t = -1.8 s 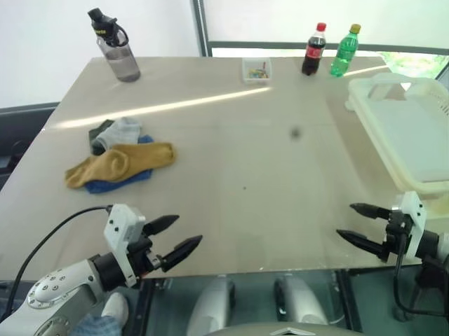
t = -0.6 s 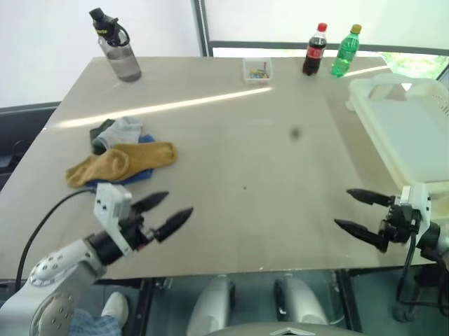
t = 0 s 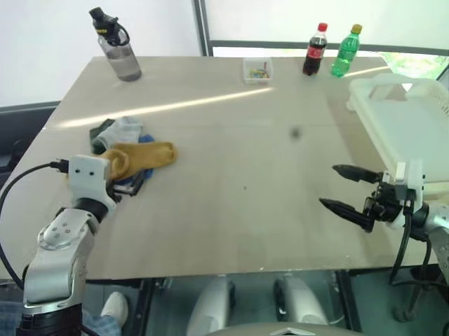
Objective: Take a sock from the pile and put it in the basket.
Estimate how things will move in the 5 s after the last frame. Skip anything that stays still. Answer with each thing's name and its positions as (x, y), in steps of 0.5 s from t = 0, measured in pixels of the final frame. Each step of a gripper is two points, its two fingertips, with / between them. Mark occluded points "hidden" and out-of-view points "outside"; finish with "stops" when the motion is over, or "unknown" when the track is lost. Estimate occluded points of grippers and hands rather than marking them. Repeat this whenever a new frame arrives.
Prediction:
mustard yellow sock: (98, 169) (98, 169) (116, 167) (182, 173) (244, 187) (260, 195) (265, 206) (269, 217) (263, 209) (264, 203) (267, 196)
left gripper: (112, 162)/(144, 170) (114, 166)/(135, 173) (138, 169)/(148, 173) (205, 182)/(209, 184) (265, 197)/(267, 199) (272, 198)/(273, 200) (258, 199)/(259, 201) (243, 200)/(244, 202) (235, 196)/(236, 199) (237, 193)/(238, 196) (240, 190)/(242, 192)
right gripper: (332, 167)/(319, 199) (329, 166)/(316, 197) (331, 165)/(316, 196) (330, 164)/(314, 193) (328, 161)/(312, 190) (328, 160)/(311, 188) (327, 160)/(309, 187) (326, 160)/(307, 186) (306, 189)/(294, 219) (302, 191)/(290, 220) (303, 185)/(289, 212)

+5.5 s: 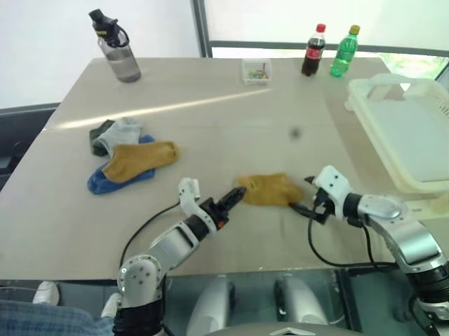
mustard yellow sock: (270, 190) (271, 194) (270, 198) stops
mustard yellow sock: (140, 160) (140, 160) (140, 160) (140, 160) (140, 160) (135, 160) (168, 165) (214, 173) (217, 175) (211, 174) (201, 174)
left gripper: (244, 186)/(246, 188) (220, 177)/(232, 180) (186, 167)/(212, 172) (161, 161)/(193, 168) (157, 156)/(185, 162) (157, 155)/(170, 158) (192, 164)/(195, 166) (229, 172)/(232, 174) (202, 177)/(204, 180) (187, 175)/(190, 177) (177, 172)/(180, 174)
right gripper: (304, 179)/(288, 204) (301, 174)/(288, 201) (299, 166)/(286, 195) (302, 157)/(289, 188) (305, 153)/(290, 184) (306, 152)/(290, 182) (307, 152)/(290, 181) (306, 152)/(290, 181) (305, 153)/(288, 181) (301, 154)/(283, 179) (259, 162)/(240, 183)

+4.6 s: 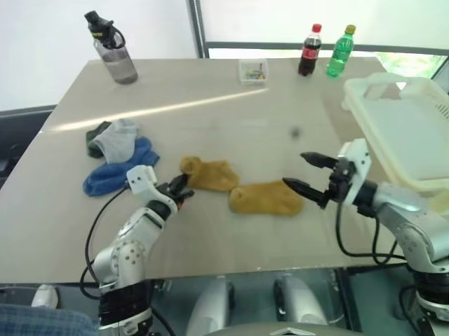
mustard yellow sock: (209, 174) (199, 174) (199, 175) (218, 177) (236, 179) (259, 189) (267, 194) stops
left gripper: (185, 174)/(188, 176) (175, 171)/(177, 174) (173, 174)/(176, 176) (188, 175)/(191, 177) (203, 175)/(205, 177) (225, 186)/(227, 188) (236, 189)/(238, 191) (228, 187)/(230, 189) (234, 186)/(236, 188) stops
right gripper: (300, 155)/(282, 179) (249, 164)/(230, 183) (224, 174)/(208, 195) (243, 175)/(231, 190) (261, 176)/(253, 185) (279, 181)/(273, 186) (291, 187)/(284, 193) stops

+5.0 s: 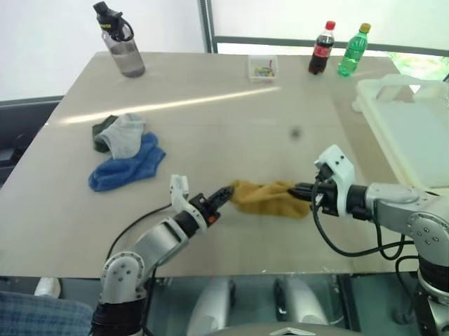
left gripper: (232, 186)/(234, 188) (236, 184)/(238, 187) (238, 189)/(240, 191) (238, 194)/(240, 196) (238, 195)/(240, 197) (238, 195)/(240, 197) (238, 195)/(240, 197) (237, 195)/(239, 197) (236, 195)/(239, 197) (236, 195)/(239, 197) (237, 187)/(239, 189)
right gripper: (293, 186)/(287, 190) (305, 186)/(299, 191) (305, 187)/(300, 193) (304, 188)/(299, 194) (310, 183)/(296, 201) (304, 193)/(297, 200) (301, 200)/(299, 203) (301, 200)/(299, 201) (302, 191)/(301, 193) (304, 196)/(303, 198) (302, 197)/(301, 199)

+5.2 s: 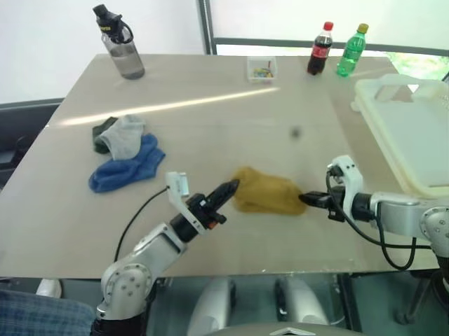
left gripper: (237, 179)/(239, 181) (237, 193)/(239, 196) (237, 195)/(239, 197) (238, 195)/(240, 197) (239, 194)/(241, 196) (238, 196)/(241, 198) (237, 200)/(239, 202) (235, 204)/(237, 206) (242, 198)/(244, 201) (248, 191)/(250, 193) (258, 186)/(261, 189)
right gripper: (300, 195)/(298, 197) (300, 197)/(297, 200) (300, 183)/(298, 186) (303, 197)/(301, 200) (302, 186)/(293, 196) (304, 177)/(291, 192) (304, 180)/(290, 193) (303, 183)/(290, 195) stops

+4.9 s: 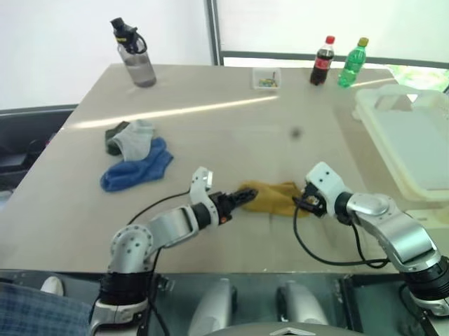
mustard yellow sock: (274, 199) (274, 197) (275, 194) (278, 191) (280, 191) (283, 192) (282, 197) (283, 199) stops
mustard yellow sock: (274, 197) (273, 195) (274, 192) (278, 188) (280, 189) (283, 190) (281, 195) (283, 197) stops
left gripper: (255, 188)/(258, 192) (266, 183)/(267, 186) (267, 180)/(268, 182) (259, 165)/(261, 167) (267, 164)/(268, 166) (281, 166)/(283, 169) (290, 186)/(291, 188) (291, 191)/(293, 194) (292, 189)/(294, 192) (284, 189)/(286, 195) (261, 193)/(266, 206)
right gripper: (304, 186)/(292, 198) (302, 186)/(290, 198) (299, 186)/(288, 197) (299, 186)/(288, 197) (299, 186)/(287, 197) (299, 186)/(287, 197) (299, 186)/(288, 200) (300, 184)/(286, 199) (297, 176)/(283, 185) (293, 178)/(278, 185) (296, 184)/(281, 194)

